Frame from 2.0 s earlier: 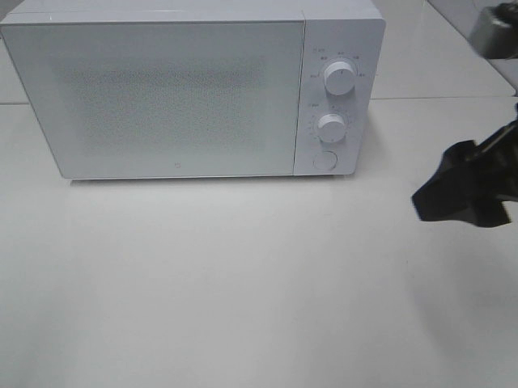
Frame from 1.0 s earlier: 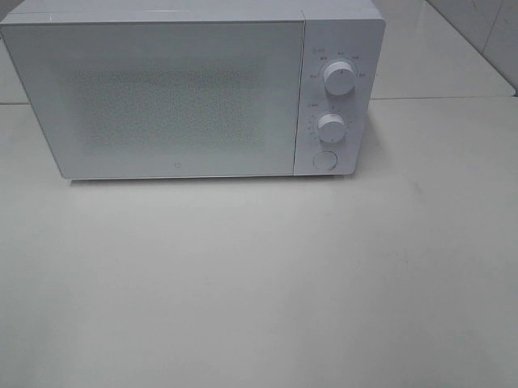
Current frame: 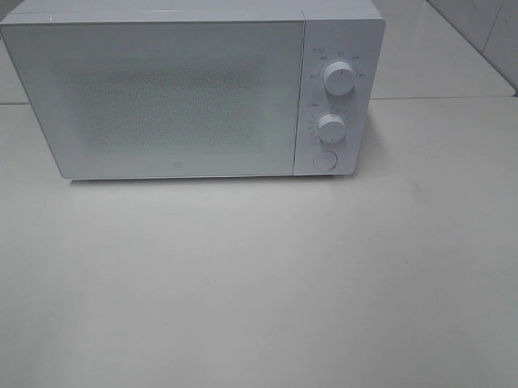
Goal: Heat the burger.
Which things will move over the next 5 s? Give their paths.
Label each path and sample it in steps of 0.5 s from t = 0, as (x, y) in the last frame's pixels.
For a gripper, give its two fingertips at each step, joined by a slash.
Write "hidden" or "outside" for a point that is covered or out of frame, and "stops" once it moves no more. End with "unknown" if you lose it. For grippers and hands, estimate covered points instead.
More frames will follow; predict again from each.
right gripper: outside outside outside outside outside outside (346, 151)/(353, 149) (352, 143)/(360, 143) (358, 153)/(361, 159) (345, 160)/(348, 167) (333, 164)/(335, 170)

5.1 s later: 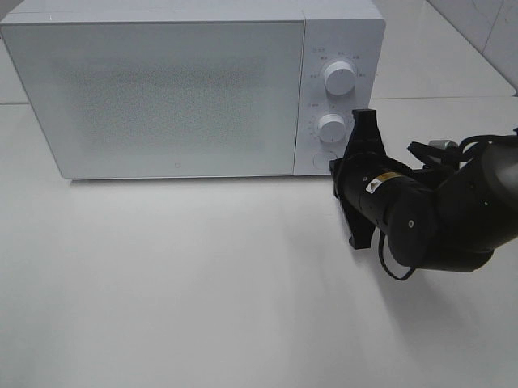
white microwave door: (164, 99) (164, 99) (164, 99) (164, 99) (164, 99) (152, 111) (114, 147) (76, 183) (63, 194) (57, 195) (52, 197)
right gripper: (331, 162)/(333, 168) (327, 159)/(329, 165) (324, 157)/(325, 164) (323, 157)/(324, 163) (322, 156)/(324, 163) (322, 156)/(323, 162) (320, 156)/(322, 162) (319, 156)/(321, 162) (317, 179)/(321, 183) (314, 211)/(322, 211) (311, 243)/(322, 239)

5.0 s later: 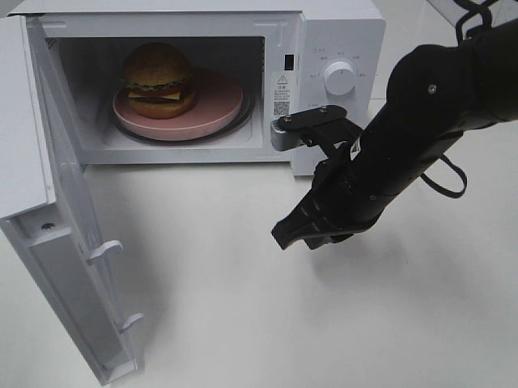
pink plate: (178, 104) (178, 104) (178, 104) (178, 104) (178, 104) (178, 104) (178, 104) (178, 104) (178, 104) (180, 109) (183, 114)
right gripper: (311, 245)/(322, 241) (308, 221)/(312, 203) (308, 186)/(301, 150) (271, 176)/(263, 125) (248, 173)/(242, 124) (224, 169)/(221, 122) (209, 166)/(208, 121) (207, 164)/(207, 119) (204, 162)/(206, 117) (205, 156)/(206, 125) (207, 151)/(207, 133)

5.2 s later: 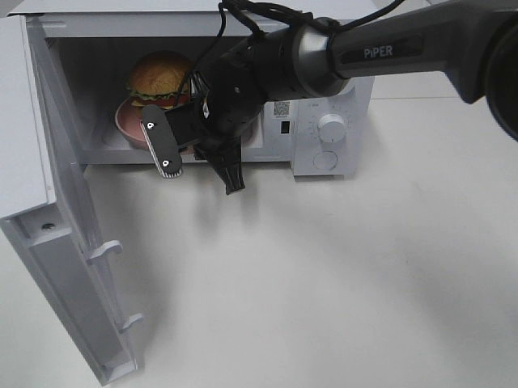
pink plate: (184, 116) (187, 118) (190, 121) (200, 130) (233, 144) (266, 158) (301, 169) (339, 180) (380, 173) (427, 161) (496, 131)
burger: (165, 90) (166, 92) (167, 94) (172, 103) (203, 113) (235, 122) (271, 130) (308, 137) (356, 127) (412, 114) (495, 94)
right gripper: (207, 149)/(207, 136) (217, 152)/(216, 139) (226, 155)/(225, 143) (243, 166)/(240, 154) (281, 180)/(277, 167) (318, 196)/(313, 183) (348, 223)/(342, 211) (380, 245)/(374, 234) (425, 229)/(422, 217) (461, 217)/(460, 204) outside

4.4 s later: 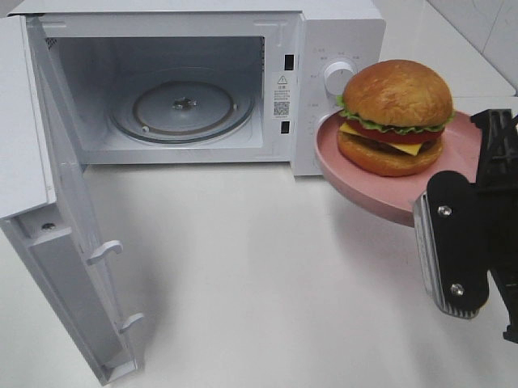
pink plate: (413, 167) (482, 137) hidden hidden hidden hidden hidden hidden (510, 287) stops
burger: (395, 118) (478, 98) hidden hidden hidden hidden hidden hidden hidden hidden hidden
right gripper: (461, 217)/(460, 204) outside outside outside outside (495, 318)/(503, 309) (485, 313)/(496, 306) (467, 301)/(484, 295) (455, 293)/(478, 287) outside outside

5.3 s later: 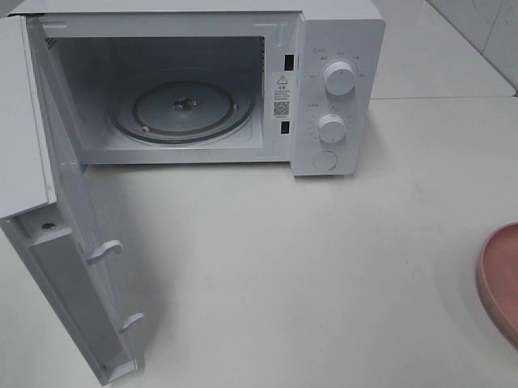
white microwave door: (52, 197) (52, 197) (52, 197) (52, 197) (52, 197) (52, 197) (52, 197) (52, 197) (57, 196) (135, 148) (160, 124)
left gripper: outside outside outside outside outside outside outside outside (24, 166)/(27, 176) (90, 162)/(93, 174) (116, 160)/(119, 171)

